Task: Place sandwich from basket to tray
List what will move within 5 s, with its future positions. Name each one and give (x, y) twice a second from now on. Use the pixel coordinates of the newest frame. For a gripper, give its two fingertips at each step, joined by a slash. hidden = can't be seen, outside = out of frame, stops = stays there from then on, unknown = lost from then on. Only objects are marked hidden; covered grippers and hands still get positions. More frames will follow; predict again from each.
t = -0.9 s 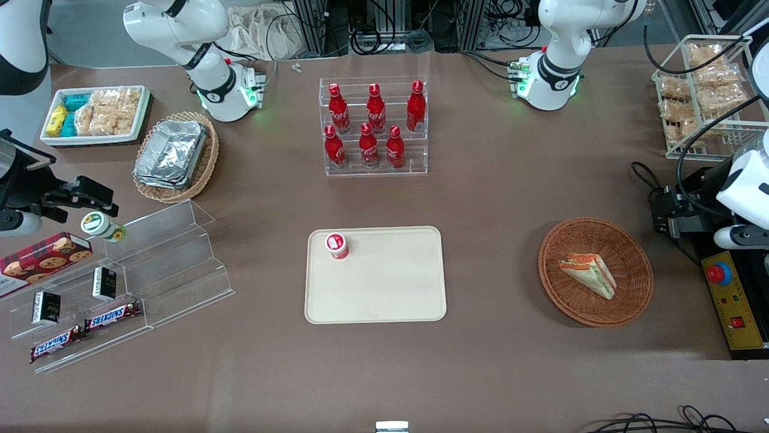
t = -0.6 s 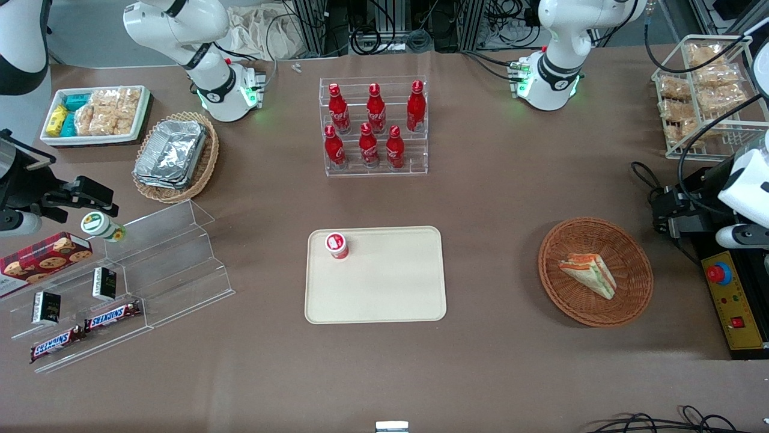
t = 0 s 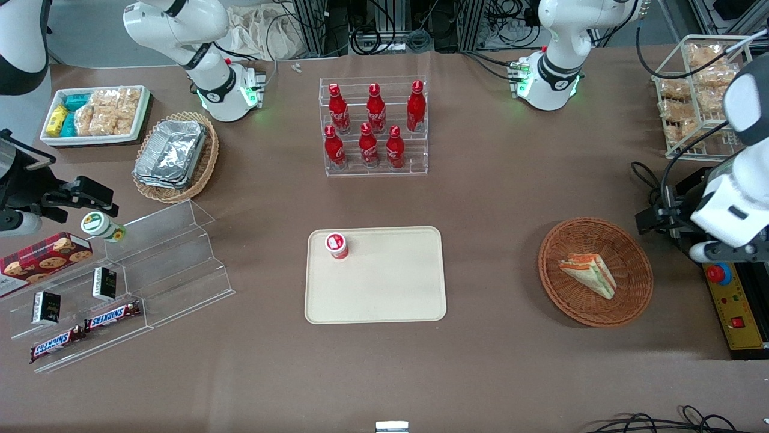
wrapped triangular sandwich: (589, 273) (589, 273) (589, 273) (589, 273) (589, 272) (600, 258) (601, 234) (552, 217) (481, 226) (437, 253) (428, 264)
gripper: (640, 232)/(687, 230) (612, 255)/(649, 244) (603, 280)/(624, 253) (594, 289)/(609, 262) (590, 284)/(604, 259) (596, 273)/(602, 263) (620, 236)/(625, 230) (556, 217)/(563, 213) (470, 215)/(477, 213) (427, 245)/(434, 244) (425, 260)/(431, 260)

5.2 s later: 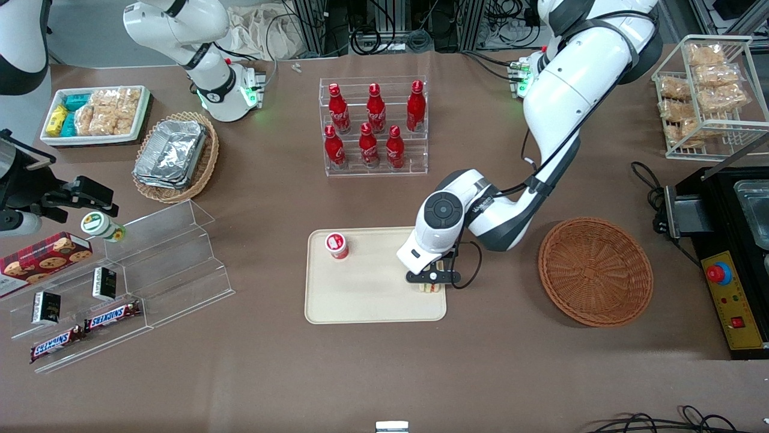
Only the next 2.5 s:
gripper: (424, 261)/(431, 261) (421, 251)/(450, 248) (482, 219)/(524, 217) (561, 202)/(610, 194) (610, 205)/(659, 193) (653, 197)/(703, 188)

